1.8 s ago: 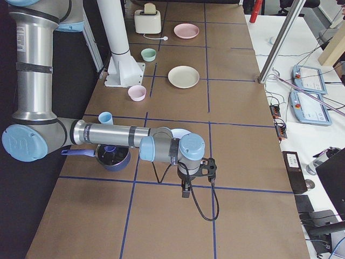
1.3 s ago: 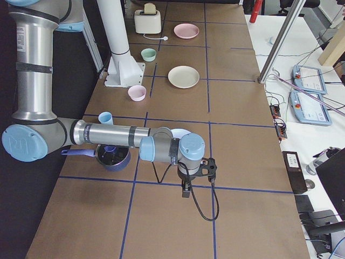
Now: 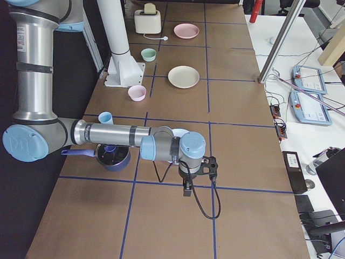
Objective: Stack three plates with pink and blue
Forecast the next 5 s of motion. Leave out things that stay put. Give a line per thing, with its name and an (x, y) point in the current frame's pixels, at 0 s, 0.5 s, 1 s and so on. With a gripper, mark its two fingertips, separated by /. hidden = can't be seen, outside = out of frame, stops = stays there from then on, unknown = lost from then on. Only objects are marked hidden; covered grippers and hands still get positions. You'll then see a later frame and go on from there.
pink plate: (187, 31) (187, 31) (187, 31) (187, 31) (187, 31) (187, 31) (187, 31) (189, 29) (196, 28) (201, 34) (205, 41)
robot's left gripper: outside/(193, 1) (192, 8)/(193, 11) (189, 18)/(190, 21) (187, 21)/(188, 25) (186, 22)/(187, 26) (186, 24)/(186, 26) (186, 25)/(186, 25) (187, 21)/(187, 21) (195, 19)/(195, 19) (201, 23)/(201, 23) (198, 39)/(198, 39)
robot's right gripper: (187, 172)/(186, 192) (187, 172)/(187, 191) (188, 171)/(188, 191) (188, 171)/(188, 191) (188, 171)/(188, 191) (188, 171)/(188, 191) (188, 171)/(188, 191) (189, 170)/(190, 190) (191, 169)/(192, 189) (190, 166)/(191, 185) (195, 159)/(194, 178)

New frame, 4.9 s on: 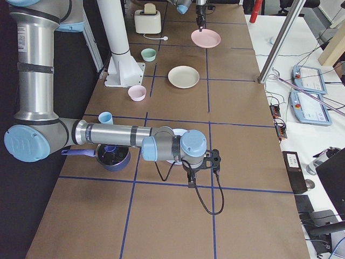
pink plate: (206, 38) (200, 50) (195, 61) (189, 69) (184, 72) (184, 76) stops
robot's left gripper: (199, 36)/(199, 36) (192, 51)/(192, 51) (184, 59)/(184, 59) (180, 62)/(180, 62) (177, 63)/(178, 63) (176, 60)/(179, 62) (175, 49)/(179, 52) (177, 39)/(180, 43) (177, 31)/(180, 35) (176, 29)/(178, 32) (176, 28)/(178, 31)
robot's right gripper: (193, 161)/(193, 181) (199, 153)/(197, 172) (198, 152)/(196, 170) (198, 152)/(196, 170) (198, 152)/(196, 170) (198, 152)/(196, 171) (192, 155)/(189, 173) (185, 157)/(182, 174) (181, 157)/(179, 173) (179, 159)/(176, 175) (178, 159)/(176, 174)

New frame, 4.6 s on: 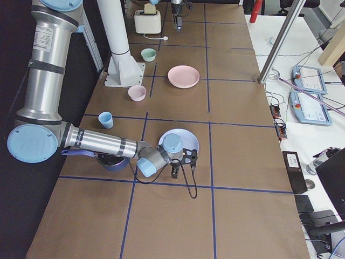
blue plate: (178, 146) (179, 145) (179, 143) (181, 137) (190, 114) (199, 90) (202, 76) (194, 74) (186, 71) (184, 74) (184, 75)
robot's left gripper: (176, 28)/(178, 32) (176, 28)/(178, 31) (175, 28)/(178, 31) (176, 26)/(179, 30) (181, 19)/(182, 24) (189, 6)/(189, 11) outside/(192, 3) stops
robot's right gripper: (178, 159)/(176, 174) (177, 161)/(176, 172) (176, 163)/(176, 164) (179, 155)/(179, 156) (193, 127)/(193, 128) (201, 98)/(201, 98) (196, 86)/(195, 87) (186, 79)/(185, 80) (182, 80)/(182, 80) (182, 78)/(181, 82) (192, 76)/(190, 87)

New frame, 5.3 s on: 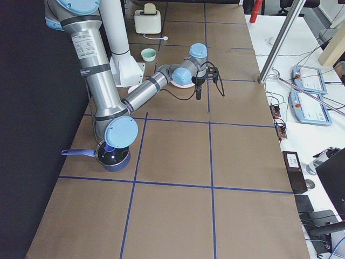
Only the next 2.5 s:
robot's right gripper: (198, 87)/(198, 99) (200, 120)/(205, 134) (187, 143)/(192, 159) (183, 158)/(184, 176) (179, 166)/(179, 186) (180, 167)/(180, 186)

